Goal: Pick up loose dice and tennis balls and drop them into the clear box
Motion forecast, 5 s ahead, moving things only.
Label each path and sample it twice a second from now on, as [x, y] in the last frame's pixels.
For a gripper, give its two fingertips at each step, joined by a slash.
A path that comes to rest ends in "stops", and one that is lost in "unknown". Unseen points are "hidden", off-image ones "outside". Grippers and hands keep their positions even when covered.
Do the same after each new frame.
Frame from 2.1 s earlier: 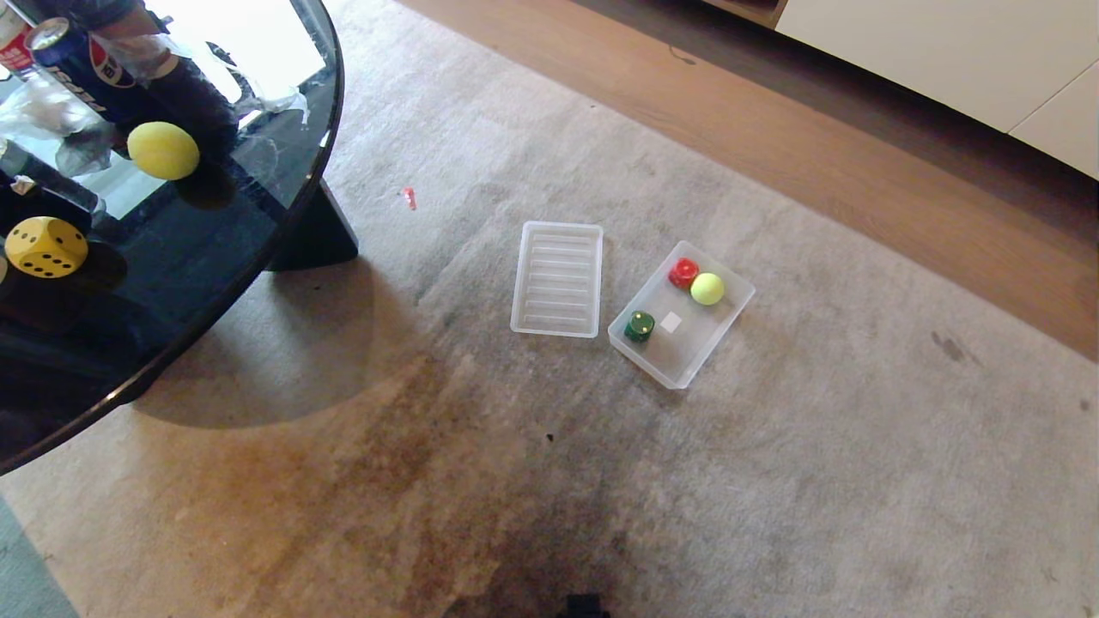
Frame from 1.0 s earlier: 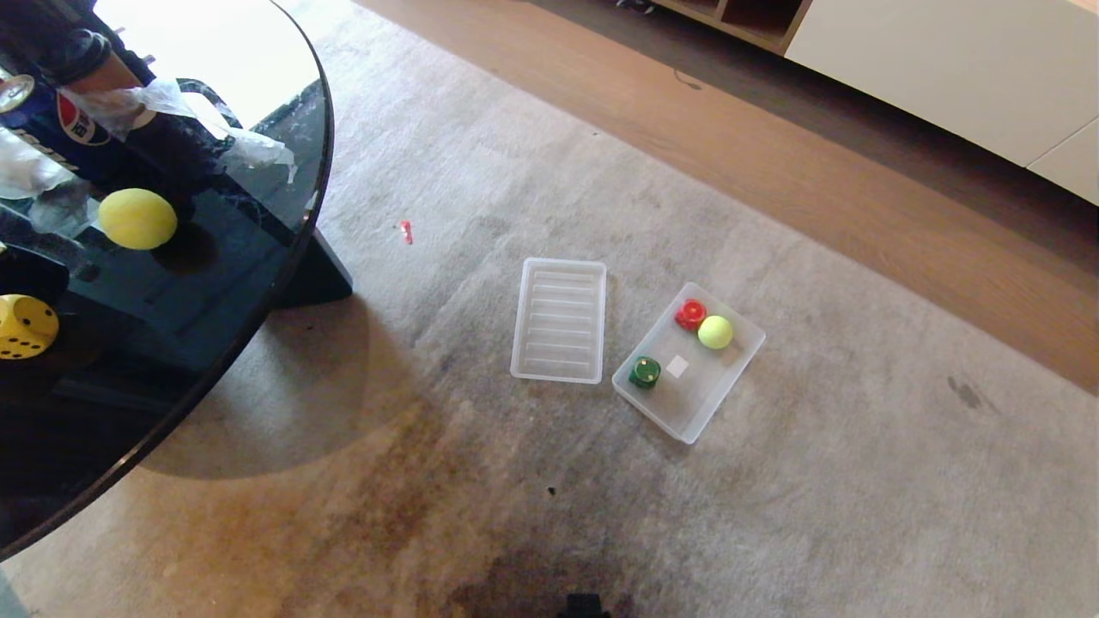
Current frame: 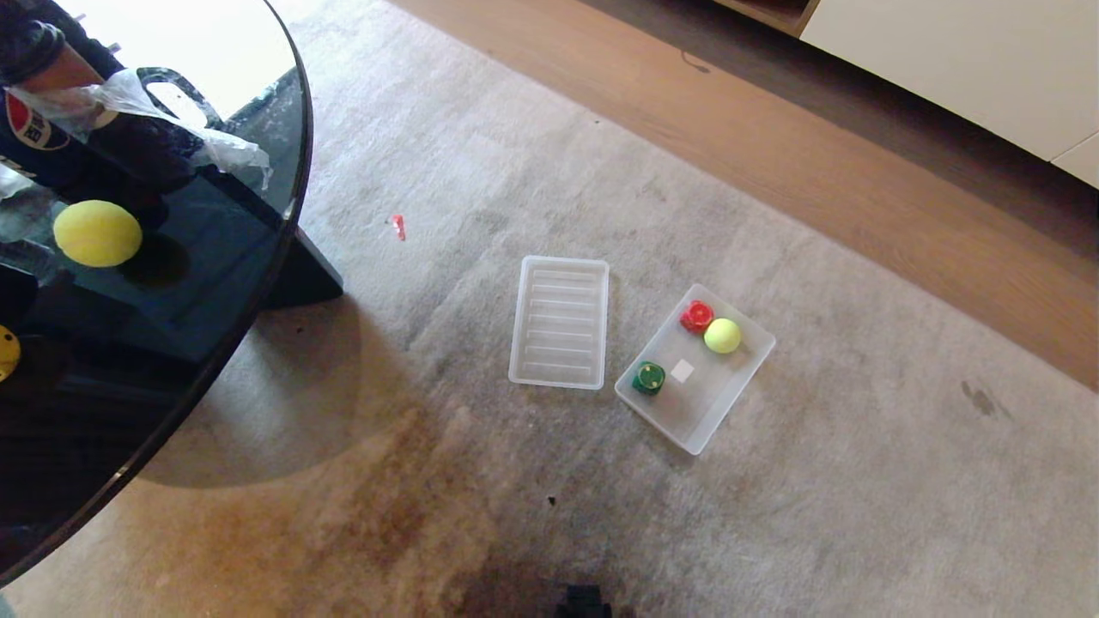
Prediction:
beige die with black dots: hidden hidden hidden hidden hidden hidden [1092, 542] [985, 427] [917, 387] [817, 285] [784, 283]
robot's right gripper: outside outside outside outside outside outside outside [957, 419]/[1002, 424] [904, 376]/[945, 382] [795, 281]/[825, 287] [746, 282]/[772, 288]

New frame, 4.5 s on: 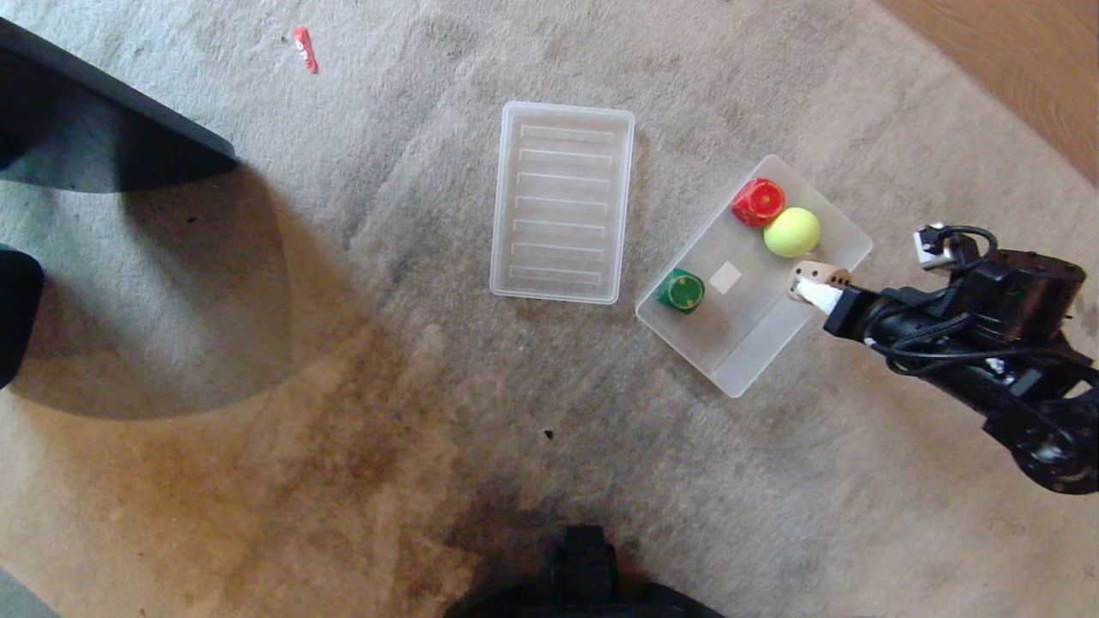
beige die with black dots: [819, 285] [787, 283] [754, 280] [739, 275] stops
robot's right gripper: [802, 283]/[833, 290] [746, 282]/[773, 287] [736, 283]/[778, 292] [732, 254]/[778, 267] [749, 253]/[768, 258] [758, 255]/[759, 255] [823, 326]/[824, 326] [1029, 293]/[1030, 293] [892, 337]/[894, 337] [886, 342]/[887, 342] [886, 342]/[887, 343]

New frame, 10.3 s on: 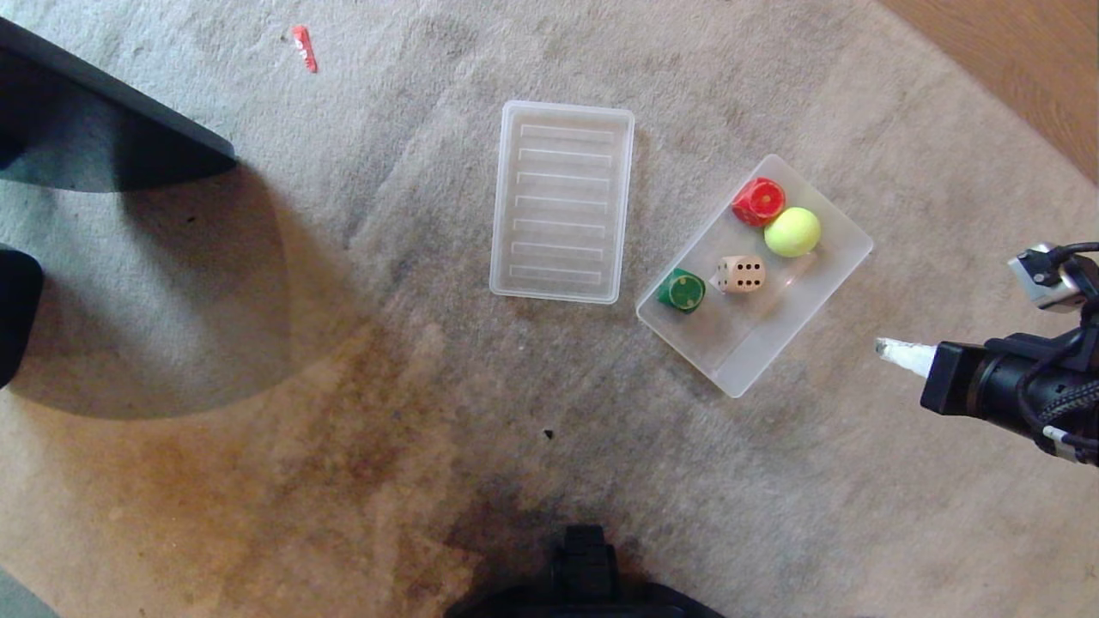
robot's right gripper: [886, 343]/[887, 343] [886, 343]/[887, 343] [886, 343]/[887, 343] [886, 343]/[887, 343] [886, 343]/[887, 343] [912, 318]/[914, 318] [941, 364]/[943, 364] [949, 360]/[951, 360] outside outside outside

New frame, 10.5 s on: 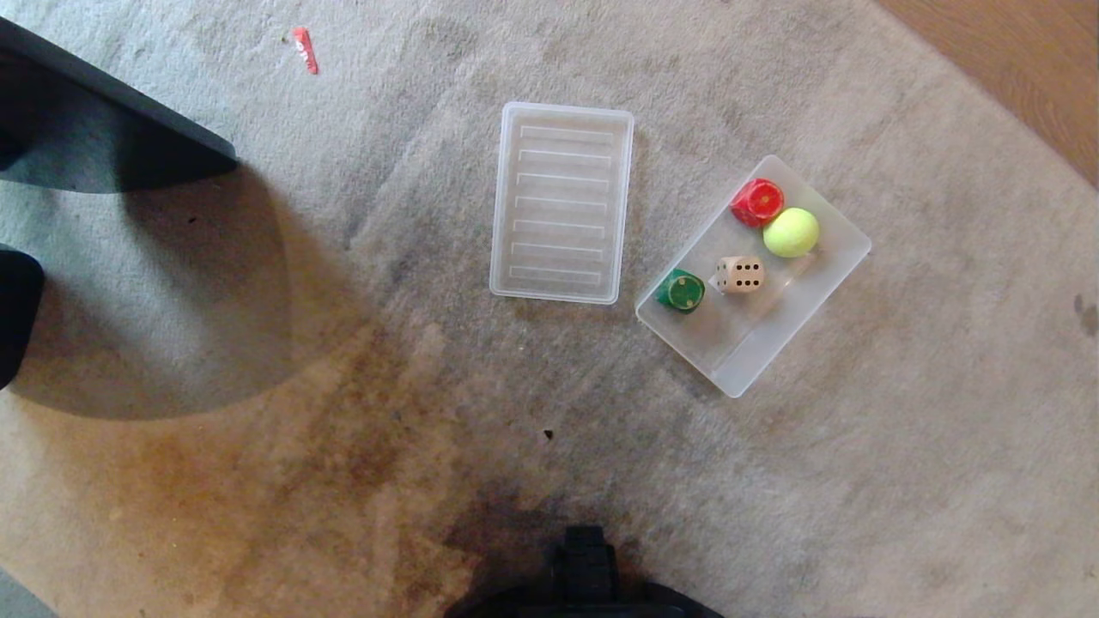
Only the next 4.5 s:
beige die with black dots: [738, 275] [731, 286] [723, 298] [714, 313] [703, 336] [694, 358] [686, 381] [680, 405] [676, 429] [673, 452]

